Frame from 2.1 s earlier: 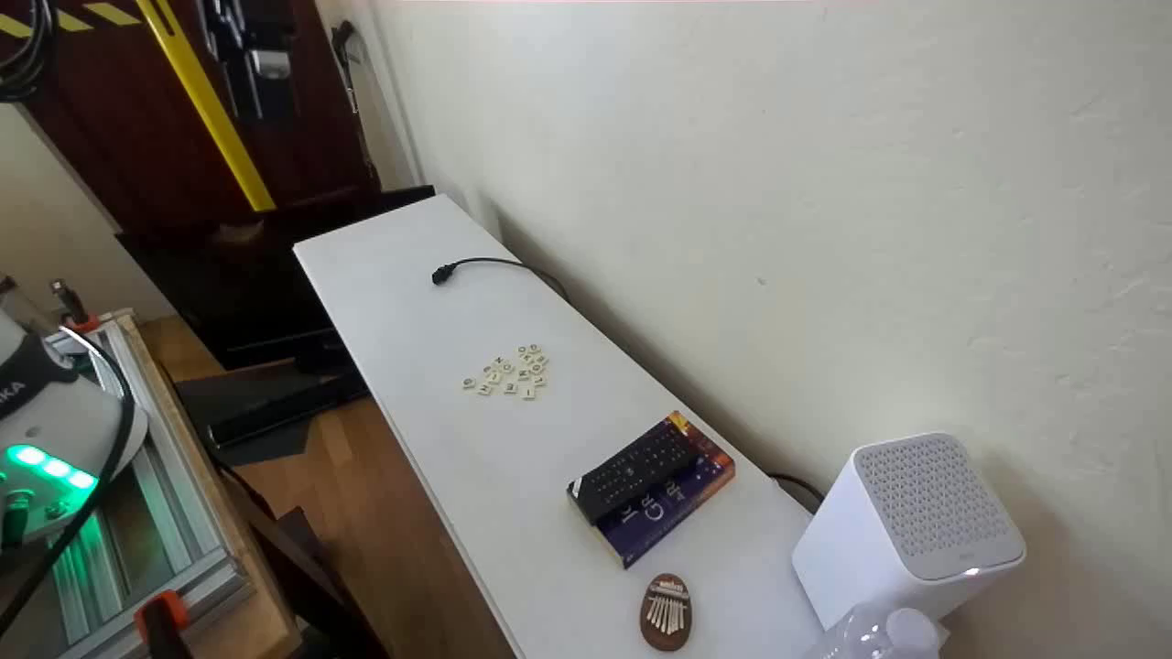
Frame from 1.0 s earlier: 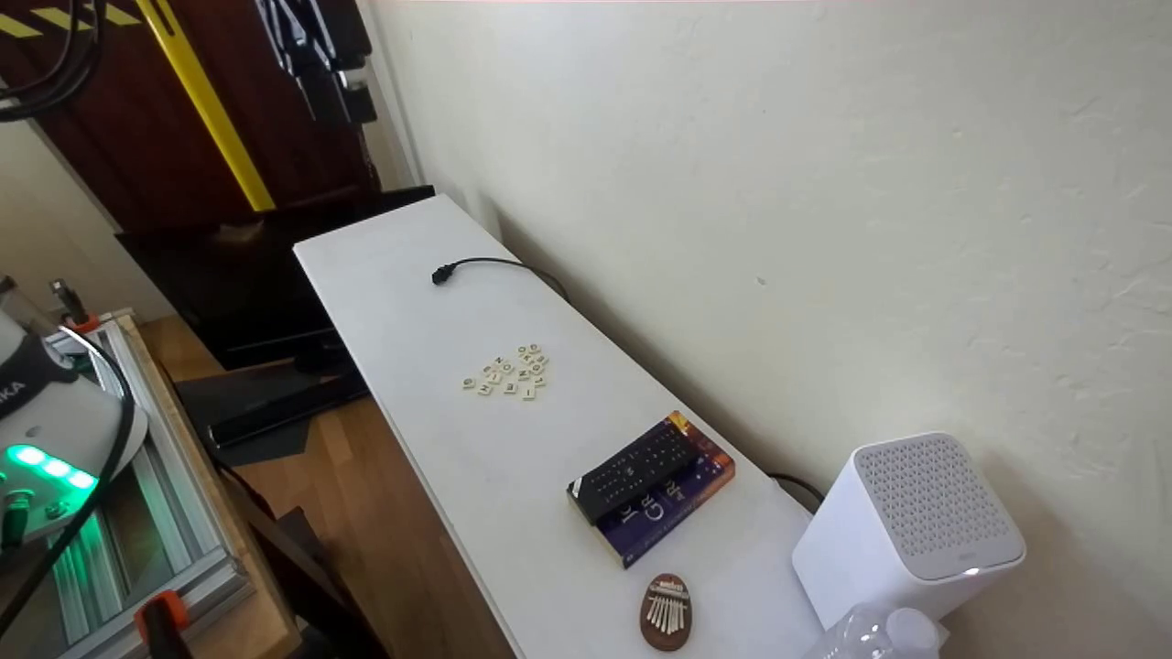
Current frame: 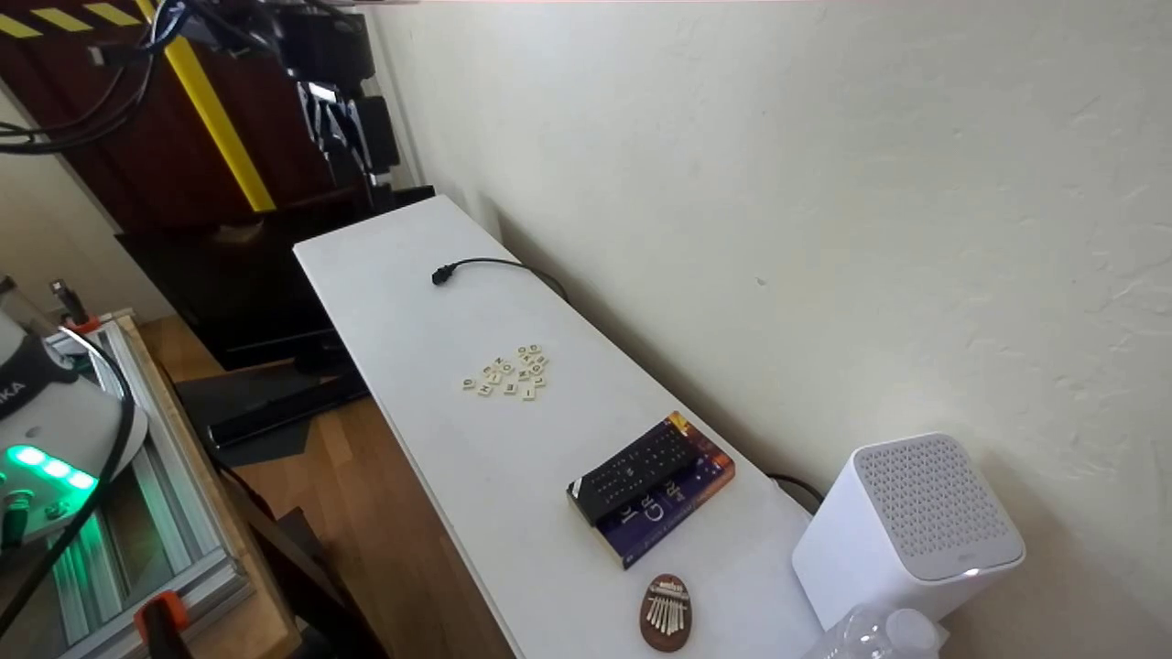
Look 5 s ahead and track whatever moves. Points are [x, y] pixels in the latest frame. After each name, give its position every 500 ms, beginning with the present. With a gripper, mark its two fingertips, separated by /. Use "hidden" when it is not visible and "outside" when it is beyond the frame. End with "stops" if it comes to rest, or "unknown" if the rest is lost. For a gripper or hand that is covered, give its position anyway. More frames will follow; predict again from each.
gripper: [384, 206]/[351, 187] [383, 217]/[349, 198] [423, 244]/[388, 224] [448, 278]/[410, 257] [472, 299]/[432, 279] [483, 314]/[444, 294] [484, 315]/[445, 295] [490, 322]/[452, 303] [494, 339]/[466, 323] [496, 344]/[489, 340] [500, 350]/[499, 350]

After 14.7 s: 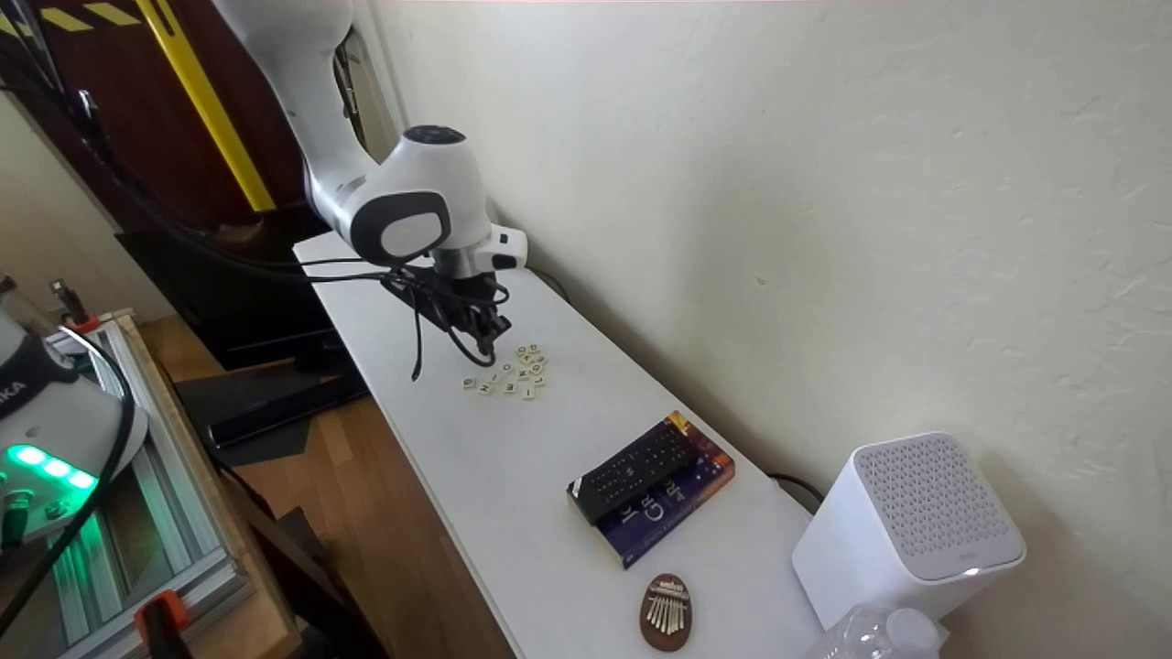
gripper: [487, 353]/[487, 352] [488, 352]/[488, 351] [488, 352]/[488, 351] [493, 351]/[492, 351] [495, 344]/[494, 344] [498, 353]/[498, 353] [500, 359]/[500, 359] stops

